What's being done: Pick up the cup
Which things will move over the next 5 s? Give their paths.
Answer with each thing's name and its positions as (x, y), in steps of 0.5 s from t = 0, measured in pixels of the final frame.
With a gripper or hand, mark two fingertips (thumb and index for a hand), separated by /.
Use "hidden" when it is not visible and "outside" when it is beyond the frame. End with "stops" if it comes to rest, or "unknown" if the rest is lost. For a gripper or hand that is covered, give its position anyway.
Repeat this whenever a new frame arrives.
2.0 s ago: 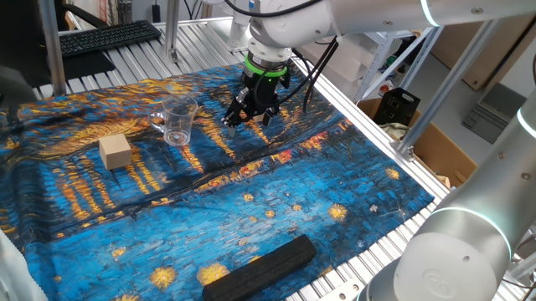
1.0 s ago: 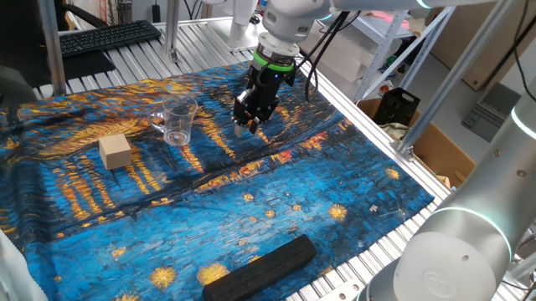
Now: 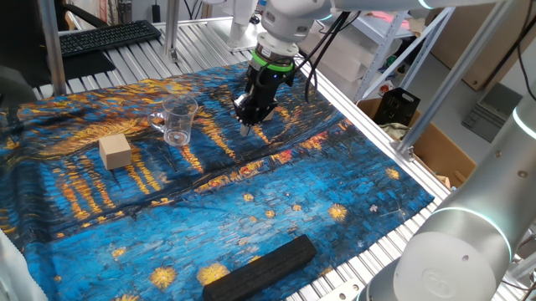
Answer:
gripper: (243, 134)/(243, 134) (243, 134)/(243, 134) (242, 134)/(242, 134) (234, 137)/(234, 137) (222, 141)/(224, 141) (209, 144)/(227, 141) (207, 145)/(228, 141) (206, 143)/(225, 139) (209, 144)/(216, 143) stops

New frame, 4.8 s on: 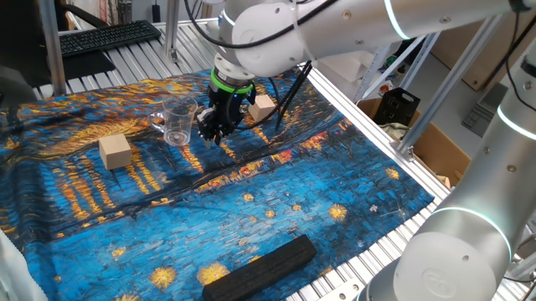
gripper: (208, 146)/(214, 144) (208, 146)/(215, 144) (209, 146)/(215, 144) (209, 146)/(215, 144) (208, 144)/(214, 142) (202, 136)/(204, 136) (182, 120)/(192, 119) (166, 108)/(193, 102) (157, 102)/(192, 96) (159, 103)/(192, 96) (158, 108)/(191, 102)

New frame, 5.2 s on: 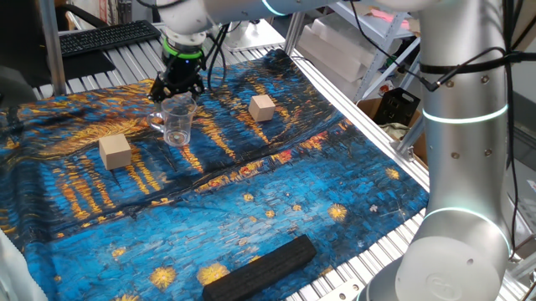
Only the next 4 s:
clear plastic cup with handle: (177, 120) (177, 121) (178, 120) (192, 113) (205, 107) (215, 101) (222, 93) stops
human hand: outside outside outside outside outside (82, 17)/(84, 24) (74, 20)/(77, 26) (78, 17)/(83, 23) (106, 8)/(113, 17)
gripper: (158, 109)/(191, 103) (160, 112)/(192, 106) (161, 111)/(190, 105) (173, 102)/(202, 96) (189, 97)/(219, 90) (200, 89)/(229, 83) (208, 82)/(237, 76) stops

